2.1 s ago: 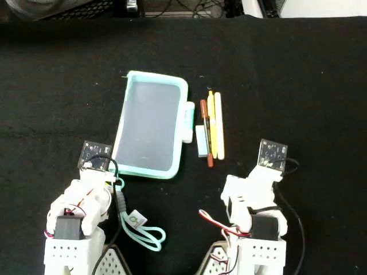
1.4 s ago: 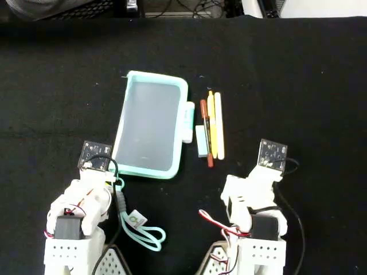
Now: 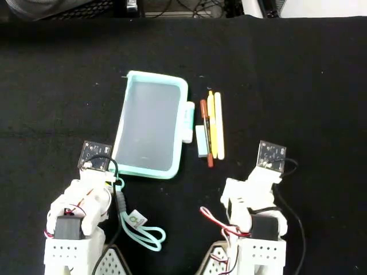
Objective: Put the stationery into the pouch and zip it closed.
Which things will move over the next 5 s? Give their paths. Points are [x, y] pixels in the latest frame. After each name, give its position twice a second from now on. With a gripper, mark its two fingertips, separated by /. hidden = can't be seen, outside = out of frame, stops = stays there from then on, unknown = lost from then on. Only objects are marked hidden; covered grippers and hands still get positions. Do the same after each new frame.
left gripper: [109, 182]/[104, 181] [109, 182]/[104, 181] [109, 182]/[104, 181] [109, 182]/[104, 181] [109, 182]/[104, 181] [109, 182]/[104, 181] [109, 182]/[104, 181] [109, 182]/[104, 181] [109, 182]/[104, 181] [74, 186]/[70, 187] [48, 194]/[44, 196]
right gripper: [248, 185]/[253, 186] [248, 185]/[253, 186] [248, 185]/[253, 186] [248, 185]/[253, 186] [248, 185]/[253, 186] [239, 184]/[244, 184] [218, 162]/[225, 160] [191, 178]/[196, 174] [190, 176]/[195, 173] [193, 176]/[198, 172] [193, 176]/[198, 172]

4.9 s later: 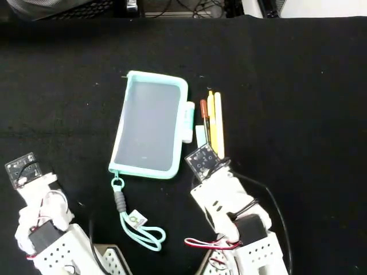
left gripper: [54, 192]/[50, 195] [23, 199]/[19, 203] [30, 200]/[26, 203] [31, 206]/[26, 209] stops
right gripper: [193, 176]/[198, 172] [193, 176]/[198, 172] [193, 176]/[198, 172] [171, 187]/[186, 166] [148, 193]/[162, 169] [130, 206]/[144, 181] [116, 201]/[132, 181] [117, 203]/[132, 183] [123, 203]/[134, 187] [123, 201]/[131, 190] [123, 199]/[127, 192]

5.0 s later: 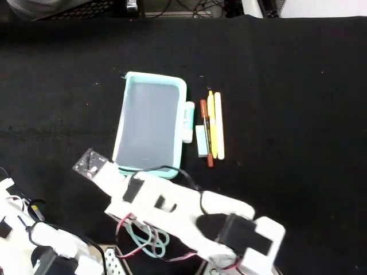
mint zipper pouch: [150, 125] [152, 126] [151, 131] [150, 130] [149, 129] [148, 127] [147, 121] [150, 113] stops
left gripper: [33, 206]/[29, 209] [33, 206]/[29, 209] [33, 206]/[29, 209] [33, 206]/[29, 209] [33, 206]/[29, 209] [50, 194]/[44, 195] [89, 166]/[82, 165] [118, 165]/[99, 160] [124, 161]/[100, 160] [131, 160]/[103, 161] [130, 162]/[104, 162]
right gripper: [123, 199]/[127, 192] [140, 192]/[144, 186] [161, 203]/[165, 198] [159, 201]/[163, 195] [157, 198]/[161, 192] [150, 187]/[154, 182] [143, 168]/[147, 164] [149, 162]/[153, 157] stops

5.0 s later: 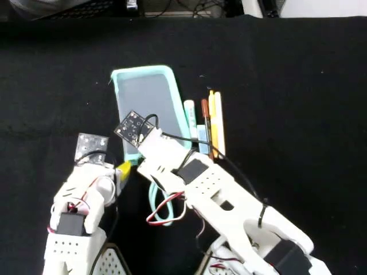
left gripper: [130, 162]/[104, 162] [125, 156]/[97, 160] [104, 154]/[99, 156] [114, 156]/[102, 158] [125, 158]/[104, 160] [129, 157]/[105, 160] [131, 157]/[105, 160] [131, 158]/[104, 161] [131, 161]/[105, 161] [136, 165]/[109, 160] [137, 158]/[109, 158]

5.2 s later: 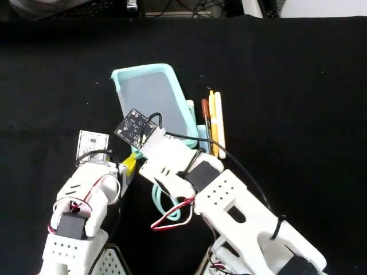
mint zipper pouch: [154, 108] [153, 108] [147, 107] [141, 108] [136, 109] [138, 109] [141, 108] [143, 106] [143, 100] [132, 109] [120, 130]
left gripper: [136, 153]/[108, 158] [136, 154]/[108, 159] [118, 150]/[114, 153] [95, 141]/[90, 144] [78, 133]/[73, 136] [88, 129]/[82, 131] [98, 124]/[92, 125] [107, 119]/[102, 119] [112, 112]/[107, 112] [97, 112]/[92, 112] [79, 114]/[74, 114]
right gripper: [149, 159]/[153, 155] [149, 159]/[153, 155] [146, 162]/[151, 158] [162, 148]/[166, 143] [174, 135]/[179, 130] [173, 128]/[178, 124] [172, 122]/[177, 117] [171, 116]/[176, 112] [168, 119]/[173, 114] [157, 129]/[162, 124] [162, 131]/[167, 125]

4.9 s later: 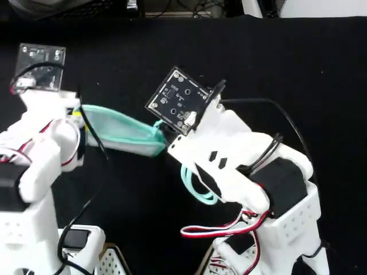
mint zipper pouch: [119, 130] [122, 132] [125, 134] [125, 135] [121, 135] [117, 136] [114, 136] stops
green and white glue stick: hidden hidden hidden [191, 120] [191, 120] [191, 120] [191, 120] [191, 120] [191, 124] [190, 131] [187, 133]
left gripper: [78, 113]/[73, 113] [82, 116]/[78, 117] [86, 120]/[82, 120] [87, 123]/[83, 123] [83, 125]/[79, 125] [79, 128]/[75, 128] [77, 130]/[72, 130] stops
right gripper: [160, 129]/[165, 124] [169, 138]/[175, 130] [179, 146]/[185, 137] [188, 147]/[195, 137] [195, 137]/[204, 130] [202, 127]/[213, 122] [202, 119]/[214, 115] [189, 115]/[204, 109] [186, 114]/[201, 108] [187, 117]/[202, 111] [209, 108]/[220, 104]

